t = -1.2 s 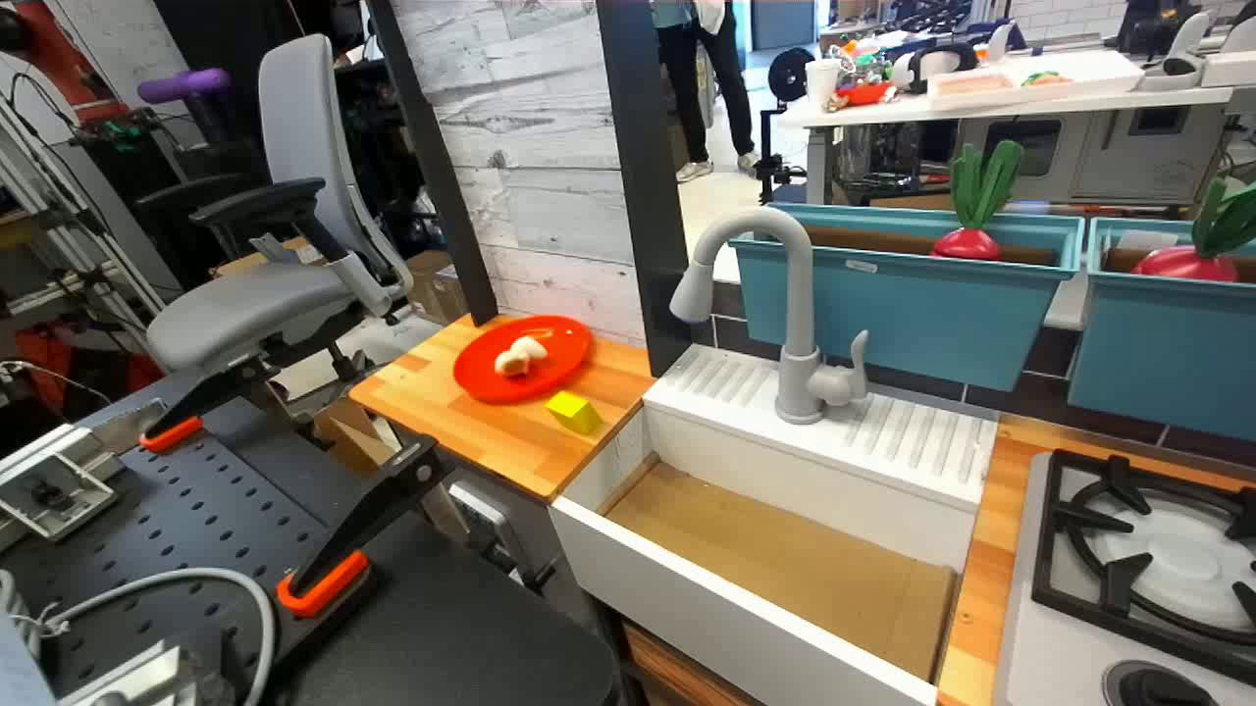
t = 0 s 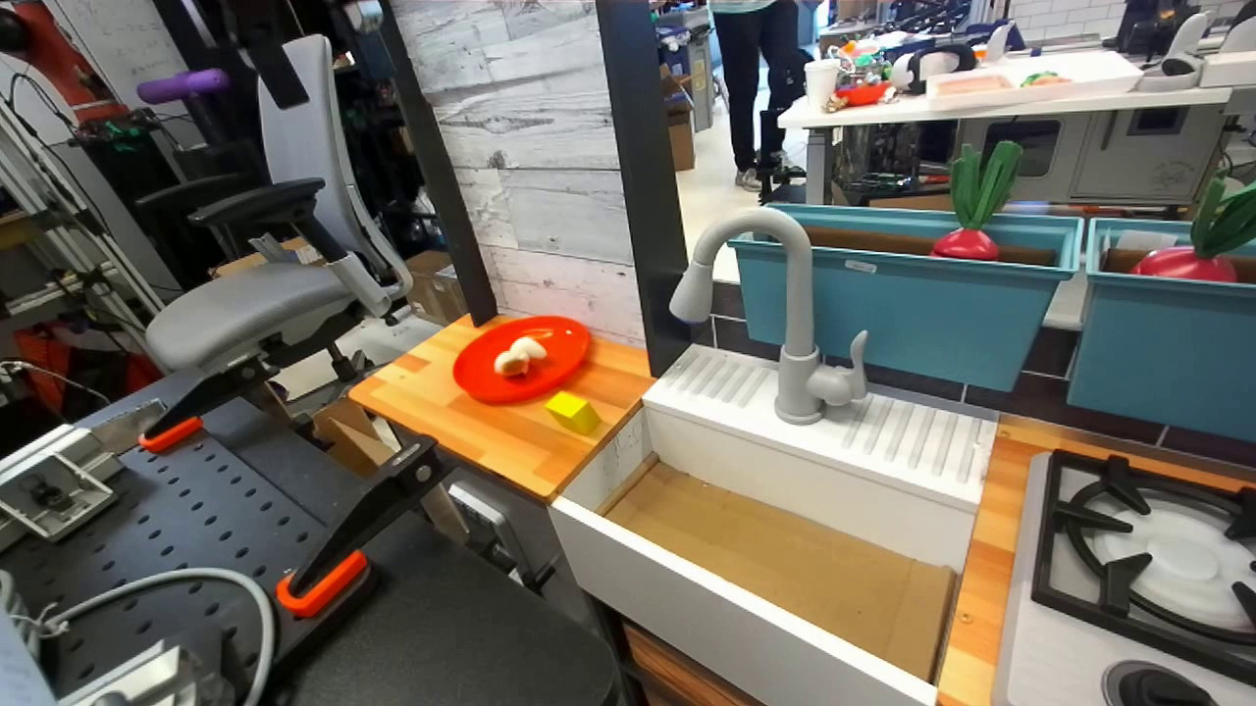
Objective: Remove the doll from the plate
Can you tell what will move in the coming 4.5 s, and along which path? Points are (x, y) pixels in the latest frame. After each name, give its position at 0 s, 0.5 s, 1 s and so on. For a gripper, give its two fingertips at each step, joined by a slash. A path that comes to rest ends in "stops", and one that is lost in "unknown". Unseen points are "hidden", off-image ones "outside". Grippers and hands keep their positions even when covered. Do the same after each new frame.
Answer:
small white and brown plush doll: (520, 355) (520, 355) (520, 355) (516, 351) (494, 330) (472, 309) (443, 307) (422, 346) (421, 372) (420, 373)
black robot gripper: outside outside outside (486, 341)/(535, 355) (472, 322)/(512, 334) (458, 302)/(489, 313) (433, 302)/(458, 311) (410, 340)/(437, 351) (395, 347)/(437, 353) (381, 331)/(436, 329)

